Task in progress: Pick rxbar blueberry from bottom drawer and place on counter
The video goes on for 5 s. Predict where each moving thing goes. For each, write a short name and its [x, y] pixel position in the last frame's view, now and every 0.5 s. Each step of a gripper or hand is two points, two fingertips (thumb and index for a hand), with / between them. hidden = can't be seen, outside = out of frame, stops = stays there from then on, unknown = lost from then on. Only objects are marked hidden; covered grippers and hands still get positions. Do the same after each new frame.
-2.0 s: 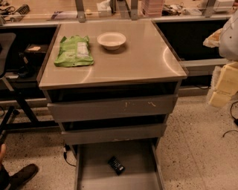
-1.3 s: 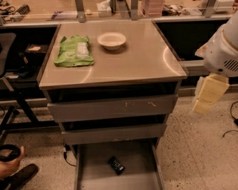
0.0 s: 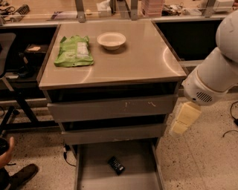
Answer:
robot gripper: [173, 135]/[183, 84] [165, 147]/[178, 102] [157, 160]/[173, 119] [151, 166]/[167, 133] [146, 167]/[161, 139] [141, 167]/[157, 143] [133, 171]/[151, 149] [132, 173]/[150, 151] [128, 179]/[144, 156] [123, 181]/[139, 161] [120, 183]/[135, 163]
human hand: [12, 138]/[0, 143] [7, 142]/[0, 149] [1, 147]/[0, 156] [14, 142]/[1, 148] [9, 142]/[1, 150] [1, 143]/[0, 152] outside [0, 141]/[0, 150] [4, 137]/[0, 145] outside outside

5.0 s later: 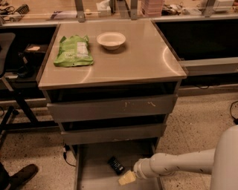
dark blue rxbar: [116, 166] [116, 166] [116, 166] [116, 166] [116, 166] [116, 166] [116, 166] [116, 166] [114, 167] [112, 170] [112, 170]
robot gripper: [120, 183]/[135, 163] [115, 183]/[131, 163] [109, 183]/[126, 163] [108, 180]/[124, 162] [106, 179]/[122, 162] [106, 177]/[121, 161] [105, 175]/[121, 158] [105, 174]/[120, 160] [108, 171]/[116, 164] [111, 168]/[113, 166] [112, 167]/[113, 166]
human hand: outside outside [1, 130]/[0, 139] [5, 130]/[0, 138] [8, 129]/[0, 135] [11, 127]/[1, 134] [1, 127]/[0, 137] outside [1, 132]/[0, 141] [1, 132]/[0, 141] outside

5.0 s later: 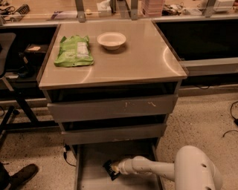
robot gripper: [112, 167]/[113, 166] [112, 167]/[113, 166] [112, 167]/[113, 166] [109, 171]/[116, 163] [106, 174]/[119, 161] [102, 178]/[121, 161] [99, 185]/[120, 167] [98, 183]/[119, 166] [99, 181]/[119, 165] [102, 178]/[118, 165] [104, 175]/[115, 167]

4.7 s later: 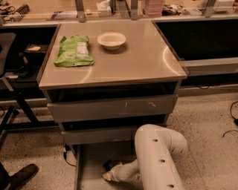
dark blue rxbar: [112, 170] [112, 170] [112, 170] [112, 171] [111, 171] [110, 171] [111, 171] [114, 171] [119, 171] [122, 169] [122, 166]
robot gripper: [103, 176]/[116, 166] [105, 174]/[114, 167] [106, 173]/[113, 168] [107, 173]/[113, 169] [106, 173]/[112, 169] [106, 173]/[111, 169] [107, 172]/[113, 169] [110, 171]/[117, 168] [115, 171]/[122, 166] [118, 170]/[126, 164] [118, 167]/[126, 161]

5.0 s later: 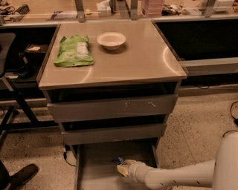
dark blue rxbar: [122, 166] [122, 163] [124, 158] [125, 152] [129, 144] [129, 143] [132, 136] [135, 126] [137, 109] [137, 91] [137, 78]
robot gripper: [118, 167]/[126, 161] [118, 164]/[126, 158] [119, 158]/[128, 153] [120, 152]/[130, 147] [124, 145]/[134, 138] [124, 143]/[134, 136] [126, 137]/[137, 130] [130, 127]/[141, 120] [130, 110]/[143, 103] [130, 93]/[143, 86] [130, 81]/[144, 73]

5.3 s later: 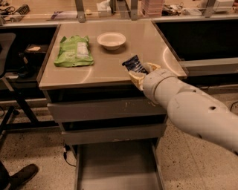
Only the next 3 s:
dark blue rxbar: [136, 69] [131, 65] [122, 64] [123, 63] [124, 62] [124, 62] [127, 61]
robot gripper: [130, 72]/[145, 64] [125, 67]/[138, 59] [116, 65]/[129, 56] [117, 63]/[130, 56] [118, 63]/[131, 56] [118, 63]/[130, 56] [121, 61]/[133, 55]

